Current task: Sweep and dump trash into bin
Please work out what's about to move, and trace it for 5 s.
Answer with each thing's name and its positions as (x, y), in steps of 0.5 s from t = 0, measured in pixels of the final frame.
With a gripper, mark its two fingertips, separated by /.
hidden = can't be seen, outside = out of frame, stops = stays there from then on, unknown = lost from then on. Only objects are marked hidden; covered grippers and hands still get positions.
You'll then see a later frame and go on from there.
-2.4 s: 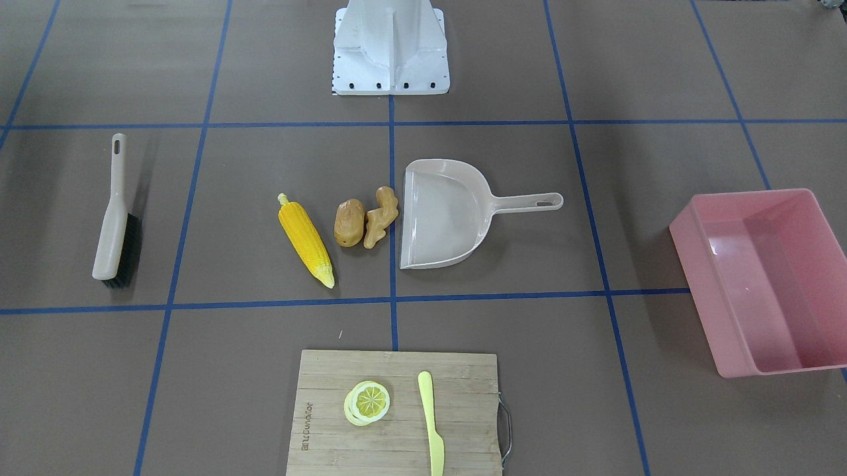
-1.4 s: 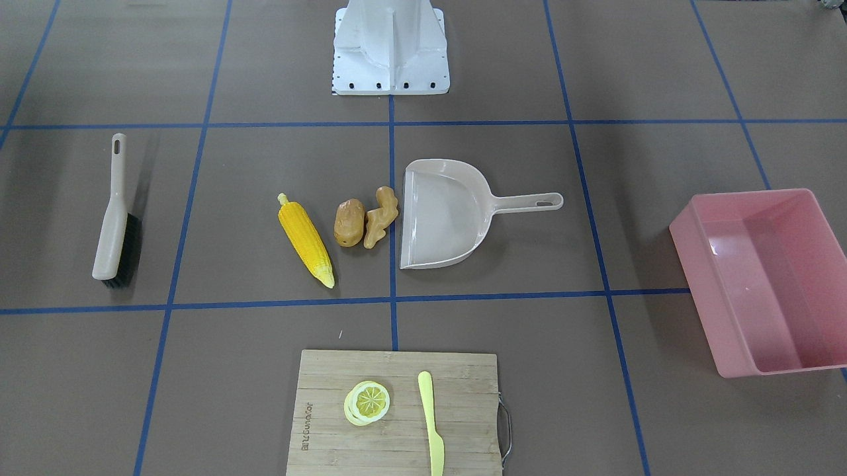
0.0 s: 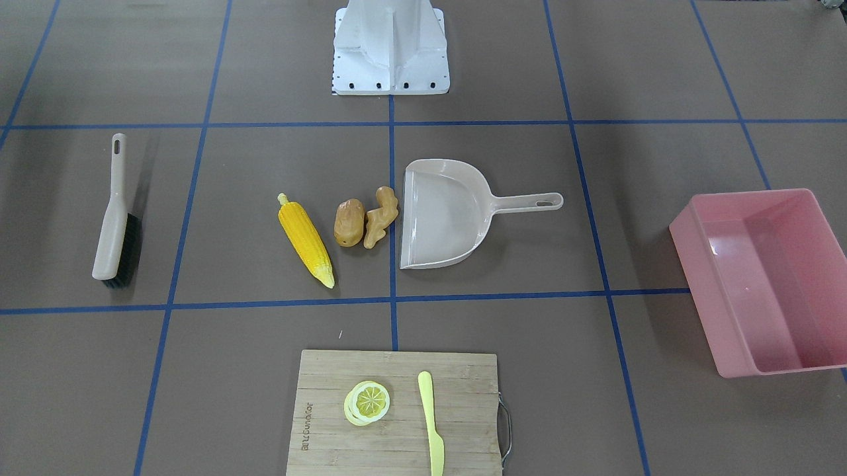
white hand brush with black bristles: (115, 223) (115, 223) (115, 223) (115, 223) (115, 223) (115, 223) (115, 224) (116, 224) (117, 225) (129, 230) (148, 239)
robot's left gripper: outside outside outside outside outside outside outside outside outside/(798, 181) (729, 221)/(690, 183) (637, 223)/(609, 182)
robot's right gripper: outside outside outside (60, 162)/(5, 165) (126, 159)/(74, 163) (140, 165)/(91, 170) (146, 164)/(98, 169) (146, 164)/(102, 168) (132, 167)/(118, 168) (145, 169)/(132, 170) (177, 179)/(163, 179)

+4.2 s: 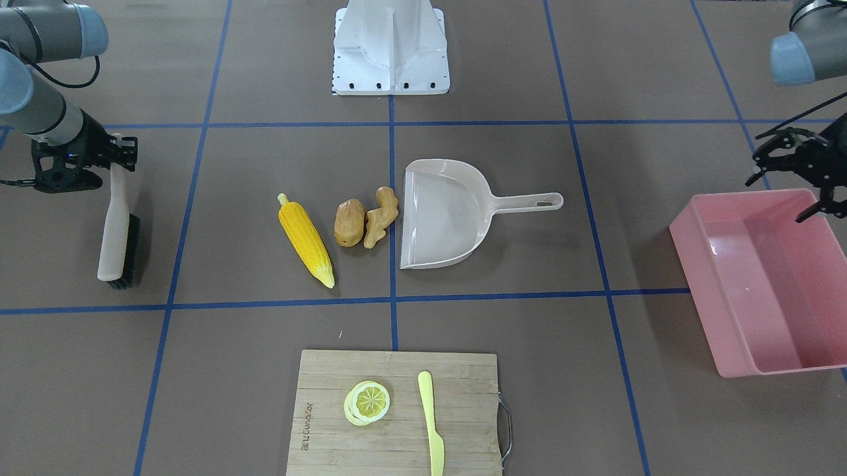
white hand brush with black bristles: (118, 225) (137, 234) (154, 242) (181, 238) (218, 231) (254, 219) (264, 215) (274, 210) (298, 215) (323, 216) (348, 215)
yellow corn cob: (306, 241) (306, 241) (306, 241) (306, 241) (306, 241) (305, 242) (303, 244) (302, 246) (326, 244) (348, 243) (372, 241)
brown potato: (349, 222) (349, 222) (349, 222) (349, 222) (349, 222) (349, 222) (349, 222) (349, 222) (358, 222) (377, 221) (400, 221)
tan ginger root: (381, 217) (381, 217) (381, 217) (381, 217) (381, 217) (381, 217) (381, 217) (381, 217) (388, 215) (403, 209) (418, 203)
robot's left gripper: (798, 216)/(751, 184) (688, 221)/(654, 181) (618, 224)/(592, 182) (559, 213)/(542, 173) (546, 214)/(532, 175) (544, 225)/(530, 187) (538, 227)/(525, 189) (532, 223)/(519, 186) stops
robot's right gripper: (134, 167)/(120, 169) (161, 174)/(147, 174) (181, 180)/(167, 180) (201, 179)/(186, 179) (236, 169)/(222, 169) (271, 155)/(257, 156) (272, 151)/(259, 152) (279, 150)/(266, 151) (300, 158)/(287, 159) (321, 158)/(308, 160) (351, 162)/(339, 164)

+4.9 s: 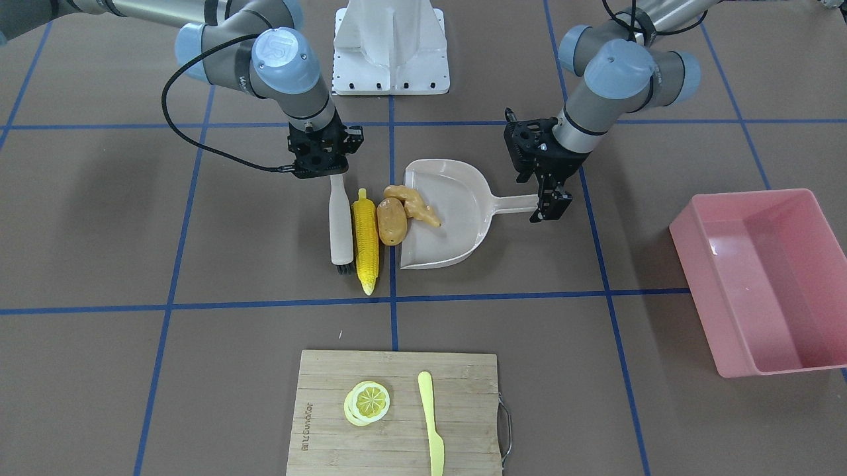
white hand brush with black bristles: (341, 217) (367, 208) (393, 199) (408, 192) (392, 192) (343, 199) (295, 207) (251, 230) (199, 233) (145, 228) (90, 222)
white dustpan: (457, 212) (458, 211) (459, 210) (460, 211) (461, 212) (461, 212) (461, 212) (462, 222) (491, 226) (532, 228) (574, 230)
yellow corn cob: (365, 242) (392, 239) (418, 236) (429, 235) (432, 236) (432, 236) (432, 237) (438, 252) (469, 259) (512, 262) (555, 265)
brown potato: (392, 221) (424, 220) (456, 220) (469, 221) (474, 223) (474, 224) (474, 225) (480, 233) (510, 236) (552, 236) (594, 237)
tan ginger root: (414, 205) (431, 195) (447, 185) (452, 183) (452, 183) (452, 183) (451, 184) (447, 197) (470, 201) (504, 201) (538, 201)
robot's left gripper: (533, 221)/(521, 184) (533, 220)/(520, 185) (532, 220)/(520, 185) (532, 220)/(520, 185) (531, 221)/(519, 186) (531, 220)/(519, 186) (528, 213)/(520, 193) (527, 208)/(521, 194) (532, 207)/(525, 193) (547, 207)/(539, 193) (628, 203)/(616, 188)
robot's right gripper: (344, 161)/(332, 163) (373, 156)/(361, 158) (401, 148)/(390, 151) (420, 138)/(409, 141) (423, 118)/(411, 120) (366, 115)/(353, 116) (307, 148)/(294, 150) (259, 173)/(245, 175) (206, 173)/(192, 175) (143, 161)/(128, 162) (102, 158)/(87, 158)

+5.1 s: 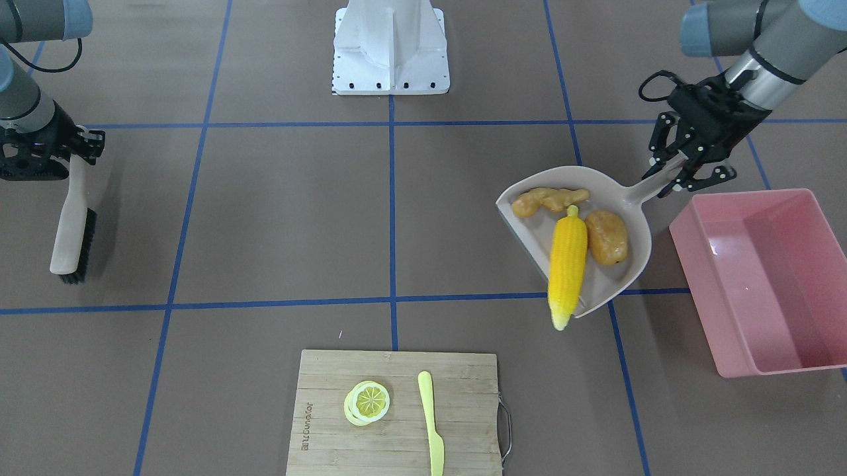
white dustpan: (586, 230) (686, 219) (761, 210) (796, 202) (818, 200) (826, 203) (834, 207) (759, 203) (657, 196) (556, 190) (519, 196)
yellow corn cob: (568, 266) (678, 257) (760, 249) (792, 243) (792, 243) (757, 251) (721, 259) (713, 260) stops
brown potato: (606, 237) (706, 222) (783, 212) (822, 208) (827, 229) (798, 276) (768, 324) (761, 335) stops
tan ginger root: (548, 201) (641, 196) (714, 191) (756, 185) (775, 197) (768, 226) (761, 256) (760, 263) stops
robot's left gripper: (662, 196)/(649, 181) (763, 166)/(745, 154) (830, 149)/(811, 139) outside/(846, 124) outside outside outside outside (746, 174)/(736, 159) (625, 189)/(623, 174) (559, 209)/(559, 194)
robot's right gripper: (94, 161)/(79, 161) (88, 172)/(74, 172) (99, 176)/(67, 176) (96, 179)/(46, 178) (39, 203)/outside outside outside outside outside outside outside

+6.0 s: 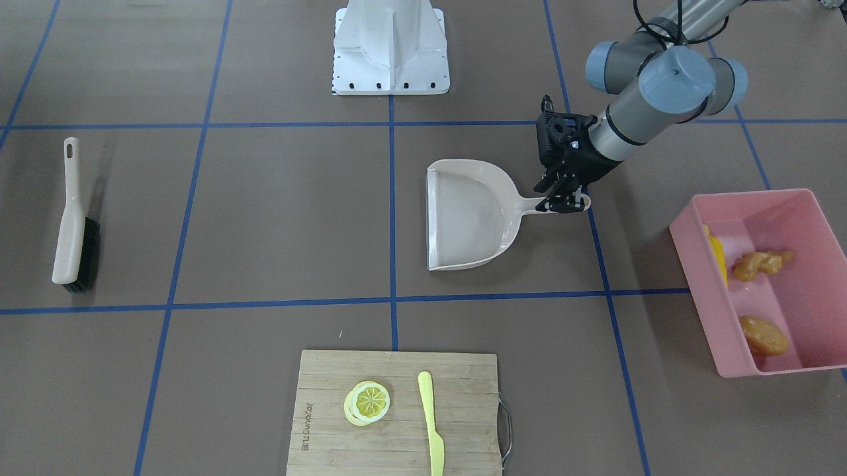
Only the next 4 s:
robot's left gripper: (539, 210)/(537, 193) (537, 212)/(534, 184) (614, 228)/(596, 187) (825, 205)/(770, 175) outside/(819, 138) outside/(836, 140) outside outside outside

